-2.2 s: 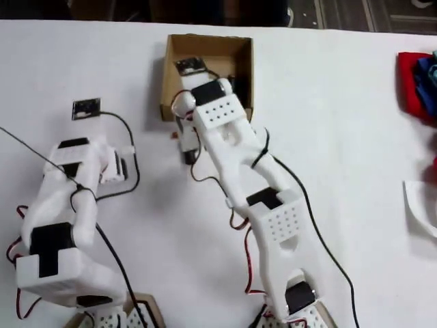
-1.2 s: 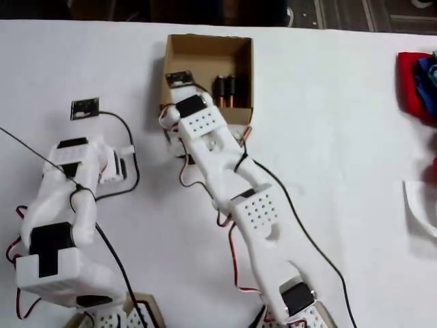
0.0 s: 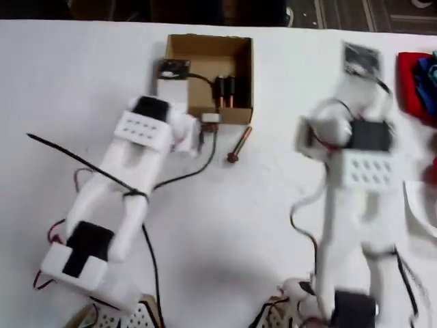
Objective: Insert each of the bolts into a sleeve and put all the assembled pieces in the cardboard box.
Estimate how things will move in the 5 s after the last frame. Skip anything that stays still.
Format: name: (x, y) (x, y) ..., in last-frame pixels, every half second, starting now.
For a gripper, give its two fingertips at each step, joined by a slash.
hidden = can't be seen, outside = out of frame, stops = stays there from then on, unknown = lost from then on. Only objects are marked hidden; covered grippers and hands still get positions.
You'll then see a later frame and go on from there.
copper bolt: (239, 145) (239, 145) (239, 145) (238, 139) (236, 132) (187, 180) (173, 191) (165, 197) stops
black sleeve: hidden hidden hidden hidden hidden (375, 187) (366, 183) (361, 181) stops
left gripper: (184, 142)/(200, 143) (220, 142)/(238, 147) (230, 140)/(248, 147) (231, 135)/(243, 142) (232, 128)/(236, 136) (177, 173)/(175, 181) (158, 166)/(163, 179) (146, 174)/(157, 184) (145, 191)/(160, 193) (146, 193)/(165, 188) (147, 195)/(176, 182)
right gripper: (320, 148)/(332, 148) (360, 193)/(371, 198) (367, 198)/(377, 203) (367, 195)/(378, 200) (367, 193)/(378, 198) (369, 187)/(380, 193) (360, 184)/(371, 188) (355, 182)/(366, 186) stops

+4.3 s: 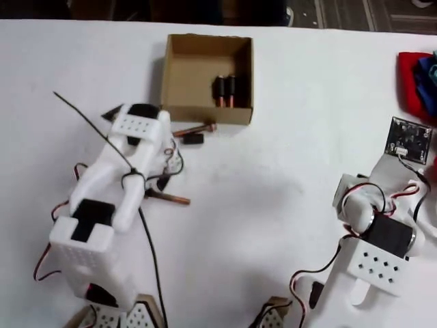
copper bolt: (165, 197) (165, 198) (165, 200) (165, 200) (165, 198) (165, 185) (162, 168) (161, 174) (162, 174) (164, 172) (166, 167)
left gripper: (145, 193)/(161, 191) (147, 194)/(172, 185) (148, 196)/(183, 179) (149, 207)/(186, 187) (152, 203)/(177, 191) (157, 183)/(166, 180) (158, 164)/(166, 165) (158, 172)/(166, 172) (160, 167)/(169, 168) (162, 164)/(171, 165) (165, 159)/(173, 160)

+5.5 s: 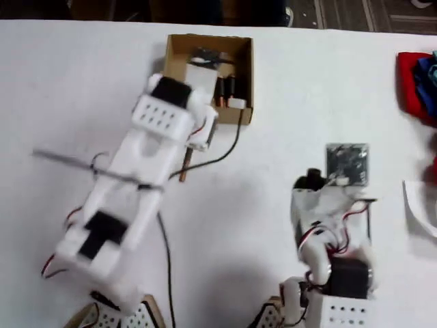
copper bolt: (188, 155) (203, 122) (226, 118) (246, 125) (249, 142) hidden (271, 150) (285, 124) (252, 92) hidden (212, 79)
black sleeve: (313, 179) (271, 153) (255, 153) (252, 156) (250, 155) (252, 156) (270, 149) (298, 137) hidden hidden (212, 73)
left gripper: (188, 139)/(197, 141) (195, 110)/(205, 113) (216, 105)/(228, 110) (237, 113)/(248, 118) (241, 133)/(253, 138) (243, 132)/(267, 143) (193, 123)/(216, 138) (144, 152)/(160, 168) (135, 179)/(152, 182) stops
right gripper: (304, 179)/(322, 180) (262, 151)/(278, 148) (247, 151)/(263, 146) (243, 153)/(260, 149) (242, 154)/(259, 151) (243, 154)/(260, 150) (260, 146)/(279, 143) (275, 118)/(293, 118) (245, 86)/(259, 85) (224, 72)/(238, 70) (206, 75)/(219, 73)

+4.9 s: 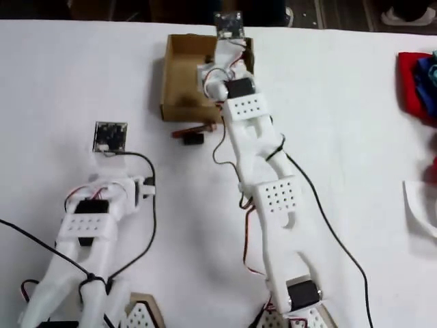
copper bolt: (212, 77) (210, 86) (209, 93) (208, 96) (210, 97) (210, 97) hidden hidden (210, 97) stops
black sleeve: (212, 72) (209, 80) (208, 86) (208, 89) (209, 92) (209, 92) hidden hidden (209, 92) stops
right gripper: (206, 74)/(219, 71) (203, 81)/(216, 79) (202, 87)/(215, 85) (200, 90)/(216, 87) (202, 81)/(220, 78) (212, 83)/(230, 79) (196, 123)/(216, 117) (192, 143)/(208, 128) (191, 148)/(204, 132) (190, 147)/(201, 133) (190, 145)/(199, 134)

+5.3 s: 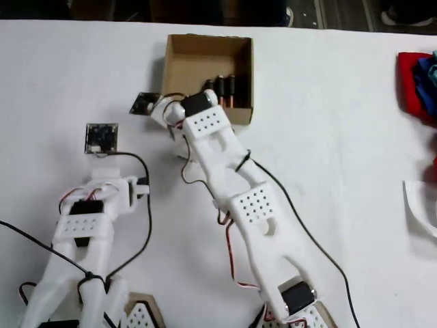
left gripper: (129, 181)/(146, 182) (129, 181)/(146, 182) (129, 181)/(146, 182) (130, 180)/(147, 182) (130, 180)/(147, 181) (154, 160)/(170, 176) (177, 132)/(189, 156) (188, 126)/(194, 145) (193, 130)/(195, 140) (206, 134)/(211, 143) (198, 153)/(203, 161)
right gripper: (190, 144)/(198, 135) (212, 151)/(221, 144) (233, 158)/(244, 153) (242, 159)/(253, 155) (251, 161)/(262, 157) (283, 168)/(295, 166) (292, 175)/(305, 174) (292, 175)/(305, 174) (292, 175)/(305, 174) (292, 175)/(305, 174) (298, 173)/(311, 174)

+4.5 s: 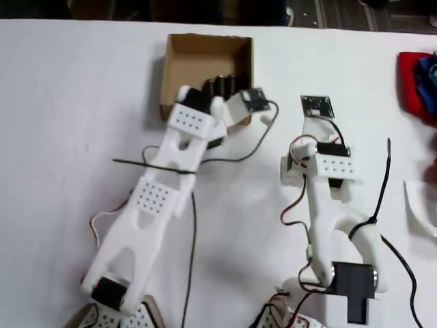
copper bolt: hidden hidden (193, 176) (192, 176) (191, 176) (191, 172) (191, 156) (192, 139) (186, 133) (178, 128) (171, 124)
black sleeve: hidden hidden hidden hidden hidden hidden hidden (305, 163) (290, 162) (273, 162) (255, 161)
left gripper: (206, 134)/(211, 143) (198, 153)/(203, 161) (189, 171)/(194, 180) (188, 174)/(194, 182) (188, 173)/(195, 180) (189, 168)/(196, 175) (190, 150)/(197, 157) (191, 131)/(198, 138) (183, 125)/(192, 130) (174, 120)/(184, 125) (164, 116)/(176, 119)
right gripper: (292, 175)/(305, 174) (298, 173)/(311, 174) (305, 172)/(317, 174) (306, 172)/(318, 174) (306, 172)/(318, 174) (305, 171)/(318, 173) (302, 168)/(315, 169) (298, 165)/(313, 166) (283, 164)/(298, 164) (265, 163)/(281, 162) (246, 162)/(263, 160)

